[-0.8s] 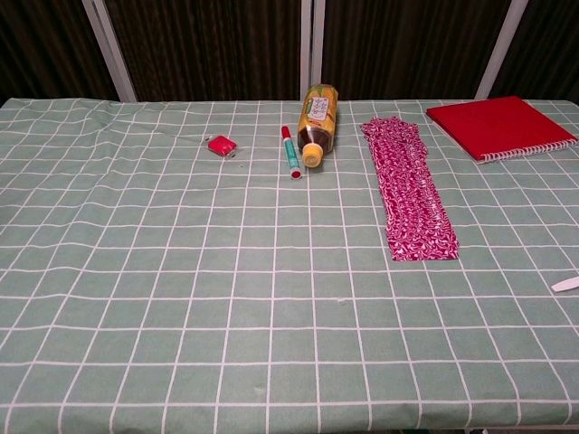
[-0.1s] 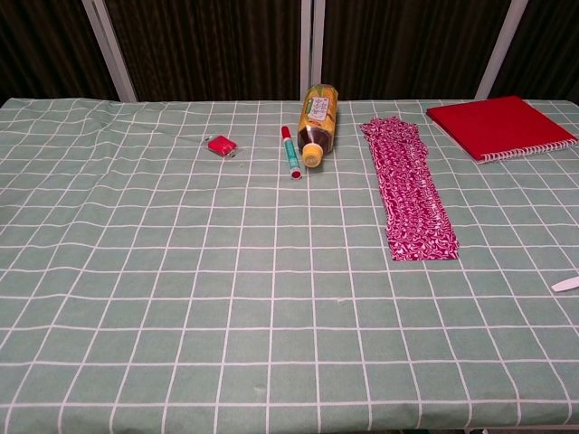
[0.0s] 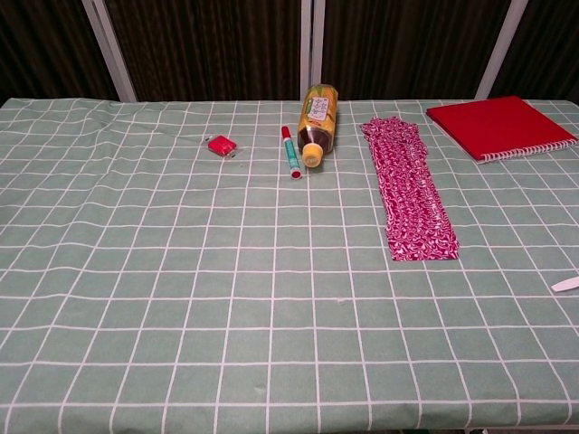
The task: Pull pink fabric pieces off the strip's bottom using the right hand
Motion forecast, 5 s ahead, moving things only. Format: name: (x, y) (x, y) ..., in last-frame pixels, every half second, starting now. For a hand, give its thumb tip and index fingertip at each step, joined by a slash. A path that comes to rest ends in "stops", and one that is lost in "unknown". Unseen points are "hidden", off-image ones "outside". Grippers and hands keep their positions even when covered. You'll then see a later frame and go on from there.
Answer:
pink patterned fabric piece: (422, 245) (422, 245) (422, 245) (422, 245) (422, 245) (425, 245) (440, 244) (476, 246) (517, 248) (541, 251) (553, 252)
pink patterned fabric piece: (421, 234) (421, 234) (421, 234) (421, 234) (421, 234) (422, 234) (431, 234) (449, 236) (460, 237) stops
silver and black right robot hand: outside outside outside (559, 231)/(518, 204) (513, 251)/(445, 227) (491, 256)/(426, 235) (507, 260)/(441, 238) (543, 263)/(476, 241) (573, 265)/(514, 243) (577, 258)/(536, 235) (566, 251)/(519, 229)

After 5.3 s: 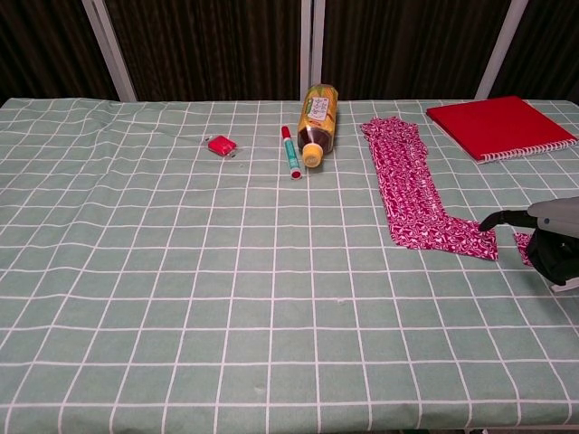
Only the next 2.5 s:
pink patterned fabric piece: (463, 238) (454, 242) (428, 254) (389, 268) (338, 277) (328, 279)
silver and black right robot hand: (546, 249)/(479, 229) (523, 257)/(458, 238) (496, 271)/(430, 253) (454, 283)/(388, 267) (398, 288)/(333, 276) (398, 234)/(332, 219)

